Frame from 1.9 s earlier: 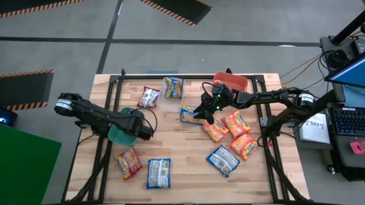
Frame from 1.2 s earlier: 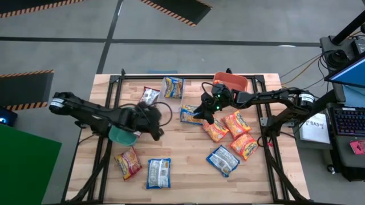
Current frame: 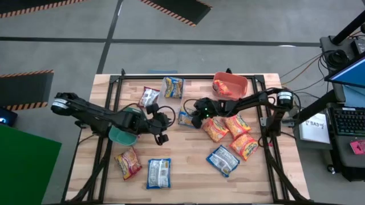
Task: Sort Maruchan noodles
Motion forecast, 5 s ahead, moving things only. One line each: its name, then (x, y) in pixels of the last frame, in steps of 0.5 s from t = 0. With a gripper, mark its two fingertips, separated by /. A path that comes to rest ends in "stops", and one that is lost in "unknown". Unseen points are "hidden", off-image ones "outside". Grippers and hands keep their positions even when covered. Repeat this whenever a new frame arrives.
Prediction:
blue noodle packet: (190, 118) (187, 122) (186, 123) (186, 124) (186, 124) (184, 124) (183, 125) (183, 124) (184, 116) (177, 97) (173, 92)
robot's left gripper: (171, 120)/(171, 121) (175, 124)/(175, 126) (177, 124)/(178, 125) (176, 122)/(177, 124) (175, 123)/(175, 124) (175, 123)/(176, 124) (175, 124)/(176, 125) (174, 118)/(175, 119) (170, 109)/(171, 111) (163, 98)/(164, 100) (160, 95)/(161, 97)
robot's right gripper: (191, 114)/(191, 114) (192, 122)/(192, 122) (198, 119)/(200, 116) (194, 119)/(200, 113) (192, 121)/(197, 115) (184, 126)/(187, 122) (185, 123)/(186, 122) (186, 123)/(186, 123) (187, 115)/(187, 115) (179, 94)/(179, 94) (172, 91)/(172, 90)

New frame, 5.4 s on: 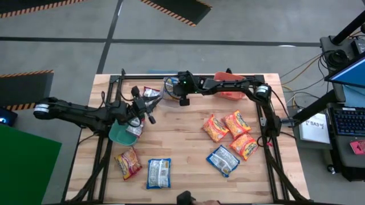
orange noodle packet: (216, 129) (216, 129) (216, 129) (216, 129) (216, 129) (216, 129) (215, 129) (208, 129) (198, 130) stops
robot's left gripper: (161, 96)/(162, 97) (162, 97)/(163, 99) (167, 100)/(167, 101) (168, 100)/(169, 101) (169, 99)/(170, 100) (169, 99)/(170, 100) (170, 98)/(170, 100) (171, 99)/(171, 100) (179, 116)/(179, 118) (187, 126)/(187, 127) (192, 131)/(192, 133)
robot's right gripper: (175, 88)/(175, 88) (175, 87)/(176, 83) (175, 92)/(176, 89) (185, 108)/(185, 108) (194, 122)/(194, 122) (195, 122)/(195, 122) (211, 128)/(211, 128) (207, 132)/(207, 132) (207, 128)/(207, 128) (212, 131)/(214, 128) (213, 133)/(217, 129)

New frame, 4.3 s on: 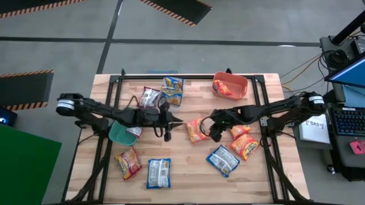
robot's left gripper: (183, 122)/(183, 123) (192, 130)/(192, 132) (192, 131)/(192, 133) (193, 132)/(193, 133) (191, 133)/(191, 134) stops
robot's right gripper: (210, 129)/(210, 128) (213, 134)/(216, 130) (212, 130)/(217, 125) (209, 126)/(213, 121) (206, 120)/(210, 115) (206, 120)/(211, 115) (206, 122)/(211, 118) (198, 129)/(202, 124) (191, 133)/(194, 127) stops

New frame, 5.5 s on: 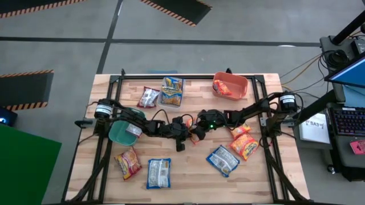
orange noodle packet: (194, 131) (193, 131) (193, 131) (193, 130) (196, 127) (211, 113) (227, 100) (240, 89) stops
robot's left gripper: (191, 135)/(191, 136) (191, 135)/(191, 136) (191, 135)/(191, 136) (191, 134)/(191, 136) (184, 128)/(184, 129) (180, 117)/(181, 119) stops
robot's right gripper: (189, 131)/(192, 127) (189, 132)/(192, 127) (190, 131)/(192, 128) (190, 130)/(191, 128) (194, 121)/(194, 120) (226, 83)/(227, 82) (240, 79)/(242, 79) (239, 83)/(240, 83) (237, 86)/(242, 85) (240, 85)/(246, 84) (241, 81)/(248, 80)

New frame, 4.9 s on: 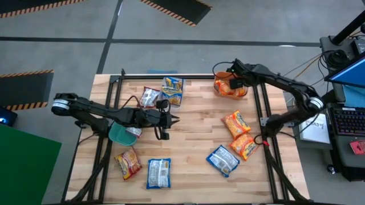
dark red noodle packet: (149, 98) (149, 98) (149, 98) (149, 98) (149, 98) (149, 98) (149, 97) (154, 93) (161, 89) (166, 94) (171, 107)
robot's left gripper: (179, 118)/(179, 119) (178, 114)/(178, 116) (170, 106)/(171, 107) (150, 95)/(151, 96) (147, 93)/(151, 96) (147, 97)/(152, 101) (147, 97)/(151, 100) (149, 96)/(149, 96) (151, 82)/(151, 82) (170, 96)/(170, 96) (176, 117)/(176, 117)
robot's right gripper: (242, 82)/(249, 81) (228, 90)/(234, 87) (218, 109)/(221, 103) (218, 110)/(221, 104) (219, 111)/(222, 105) (219, 111)/(222, 105) (219, 111)/(222, 105) (219, 111)/(222, 105) (218, 111)/(221, 105) (215, 114)/(216, 108) (211, 118)/(212, 112)

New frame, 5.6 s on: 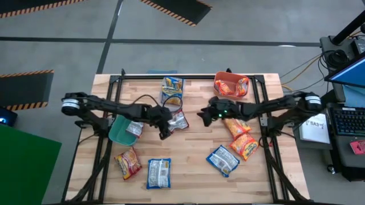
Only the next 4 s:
dark red noodle packet: (177, 122) (177, 122) (177, 122) (176, 122) (176, 124) (177, 132) (176, 134) (176, 134) (178, 137)
robot's left gripper: (169, 125)/(169, 125) (167, 126)/(167, 126) (167, 127)/(167, 127) (170, 126)/(170, 126) (170, 122)/(170, 122) (167, 114)/(167, 114) (174, 128)/(175, 131) (173, 119)/(177, 128) (178, 123)/(180, 129)
robot's right gripper: (197, 113)/(200, 110) (185, 115)/(188, 111) (178, 119)/(181, 115) (177, 118)/(178, 116) (177, 117)/(177, 117) (177, 128)/(177, 128) stops

